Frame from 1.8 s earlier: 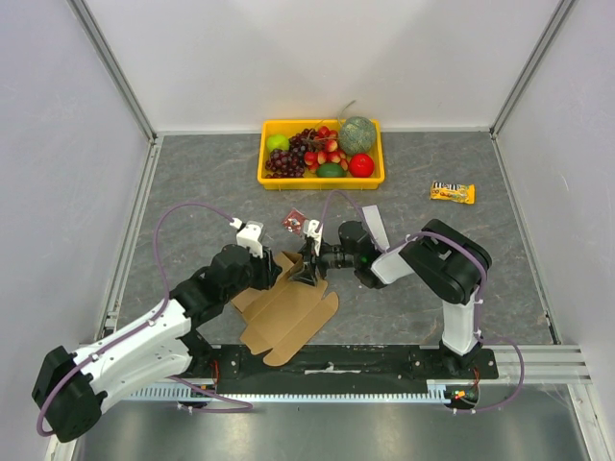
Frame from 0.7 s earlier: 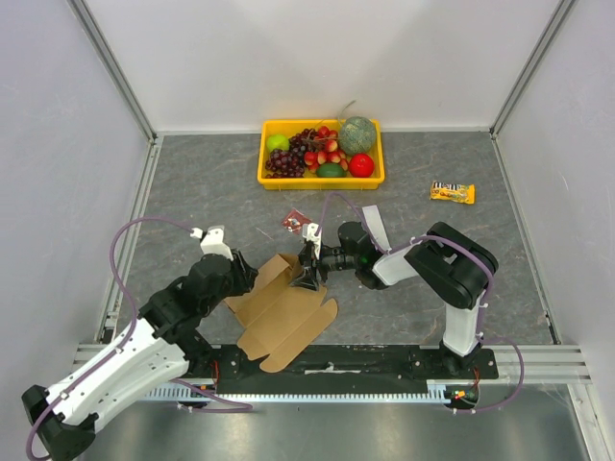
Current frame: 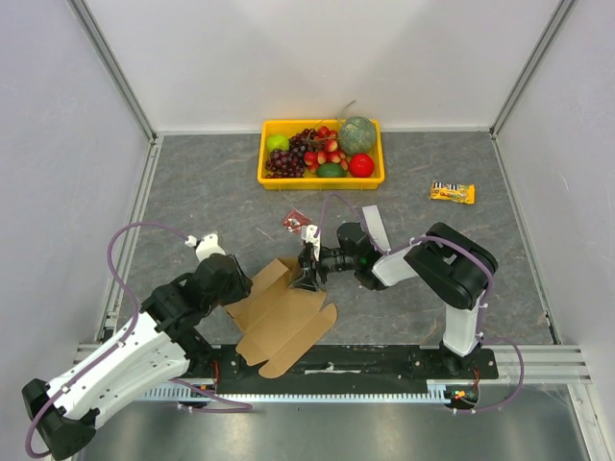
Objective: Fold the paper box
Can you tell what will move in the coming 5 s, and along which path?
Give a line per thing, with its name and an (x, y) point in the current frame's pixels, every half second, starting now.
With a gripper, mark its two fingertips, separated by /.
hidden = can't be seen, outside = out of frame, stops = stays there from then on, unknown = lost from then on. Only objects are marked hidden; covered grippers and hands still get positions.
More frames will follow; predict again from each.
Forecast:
robot's right gripper: (289, 285)/(290, 269) (287, 294)/(288, 273) (296, 295)/(296, 268) (308, 290)/(309, 263) (316, 252)/(323, 233) (300, 258)/(302, 242) (297, 270)/(297, 254) (292, 284)/(290, 267) (290, 288)/(288, 276) (284, 290)/(284, 278) (280, 287)/(280, 277)

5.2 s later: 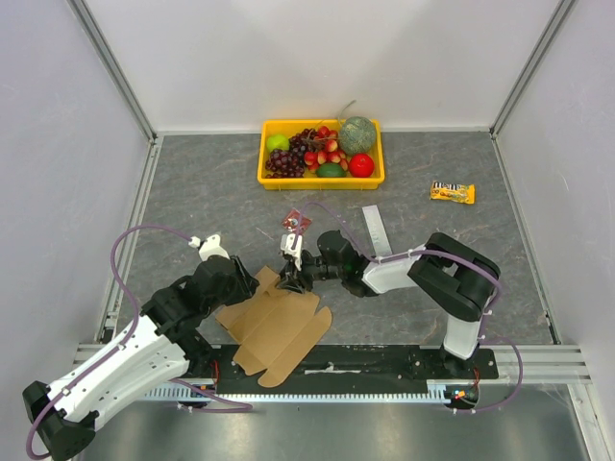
robot's right gripper: (276, 286)/(277, 278) (272, 281)/(274, 275) (270, 278)/(273, 274) (274, 273)/(275, 272) (273, 276)/(284, 263) (284, 284)/(303, 264) (312, 292)/(333, 286) (320, 338)/(336, 338) (311, 340)/(318, 342) (307, 340)/(311, 341) (306, 339)/(309, 340)

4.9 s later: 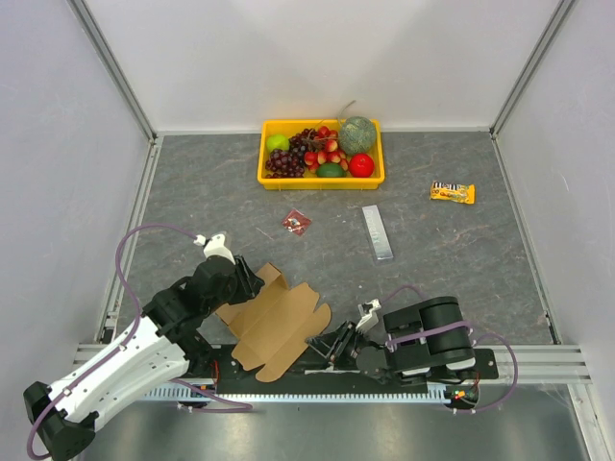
brown cardboard box: (273, 321) (272, 320) (272, 320) (271, 308) (292, 275) (305, 263) (330, 264) (340, 259) (348, 264) (353, 258) (355, 268)
robot's left gripper: (253, 284)/(262, 281) (253, 284)/(262, 281) (253, 284)/(262, 282) (253, 274)/(263, 272) (255, 250)/(265, 248) (256, 252)/(269, 250) (258, 224)/(268, 223) (265, 215)/(282, 213) (277, 210)/(297, 208) (277, 207)/(296, 205) (280, 212)/(298, 211)
robot's right gripper: (307, 339)/(310, 340) (305, 338)/(309, 339) (306, 335)/(308, 335) (310, 326)/(310, 326) (320, 288)/(320, 288) (338, 272)/(338, 272) (367, 254)/(367, 254) (375, 243)/(375, 243) (379, 243)/(379, 243) (379, 234)/(379, 234) (372, 238)/(372, 238)

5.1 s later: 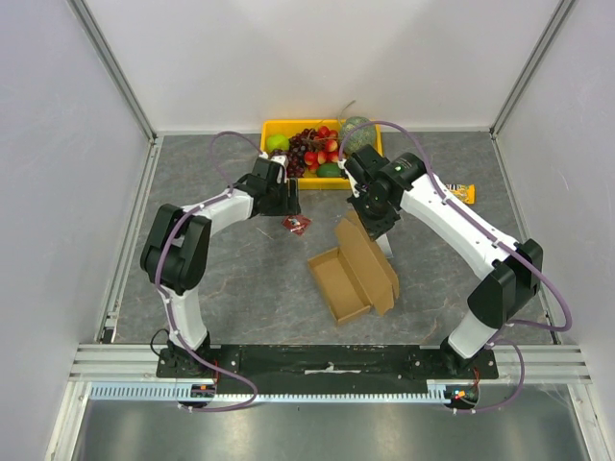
brown cardboard box: (356, 269) (353, 271) (352, 273) (350, 274) (349, 274) (349, 275) (348, 275) (348, 276) (347, 277) (346, 278) (341, 276)
small red packet: (297, 222) (297, 222) (298, 224) (297, 223) (296, 222) (302, 237) (316, 265) (329, 292) (328, 298) (327, 303) (325, 304)
robot's left gripper: (280, 212)/(299, 211) (286, 210)/(299, 209) (294, 213)/(299, 213) (297, 216)/(297, 216) (294, 205)/(294, 205) (302, 217)/(302, 217) (321, 263)/(321, 263) (330, 273)/(330, 273) (332, 279)/(332, 279) (327, 276)/(334, 280) (296, 232)/(304, 235)

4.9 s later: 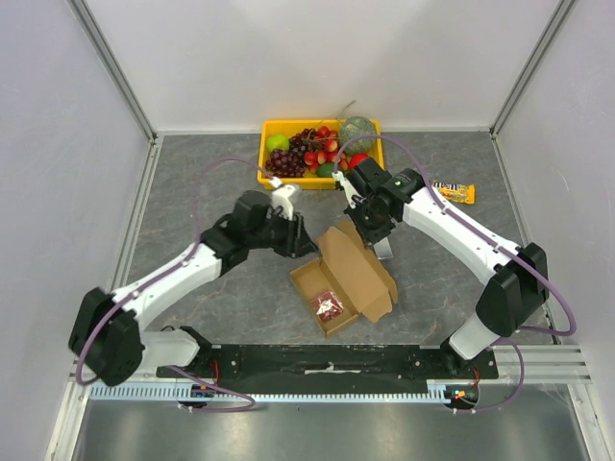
brown cardboard box: (345, 279) (332, 270) (330, 268) (329, 270) (323, 265) (324, 265) (325, 267) (325, 269) stops
small red packet: (327, 306) (321, 297) (326, 294) (334, 294) (330, 285) (330, 285) (331, 288) (331, 290) (331, 294) stops
robot's left gripper: (309, 245)/(317, 248) (286, 225)/(296, 229) (272, 226)/(282, 229) (260, 239)/(271, 239) (267, 241)/(277, 242) (272, 250)/(281, 251) (279, 247)/(287, 249) (282, 248)/(290, 250) (282, 244)/(289, 247) (280, 247)/(287, 249) (283, 244)/(284, 245)
robot's right gripper: (366, 246)/(366, 246) (340, 235)/(340, 235) (332, 234)/(332, 234) (327, 233)/(327, 233) (319, 231)/(319, 231) (317, 229)/(317, 229) (316, 230)/(316, 230) stops

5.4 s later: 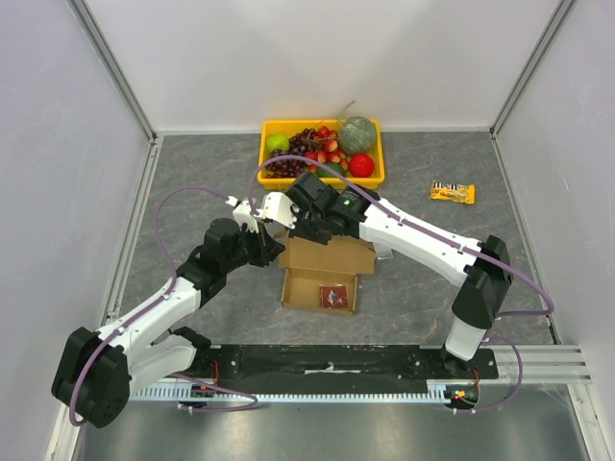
brown cardboard box: (324, 272) (321, 263) (317, 257) (316, 257) (317, 257) (317, 257) (317, 257) (315, 255) (313, 246) (314, 243) (316, 248)
small red packet: (333, 297) (334, 288) (329, 284) (329, 284) (329, 284) (329, 284) (329, 284) (327, 284) (327, 273) (330, 266) (332, 269)
robot's left gripper: (283, 246)/(283, 246) (279, 245)/(279, 245) (275, 241)/(275, 241) (275, 242)/(275, 242) (275, 242)/(275, 242) (276, 241)/(276, 241) (276, 242)/(276, 242) (276, 238)/(276, 238) (275, 237)/(275, 237) (280, 225)/(280, 225) (286, 235)/(286, 235)
robot's right gripper: (313, 233)/(313, 233) (328, 206)/(341, 189) (371, 222)/(387, 215) (362, 231)/(370, 227) (359, 234)/(367, 230) (356, 233)/(363, 230) (355, 238)/(359, 236) (352, 237)/(352, 236) (348, 230)/(348, 230) (345, 216)/(345, 216) (348, 227)/(348, 227)

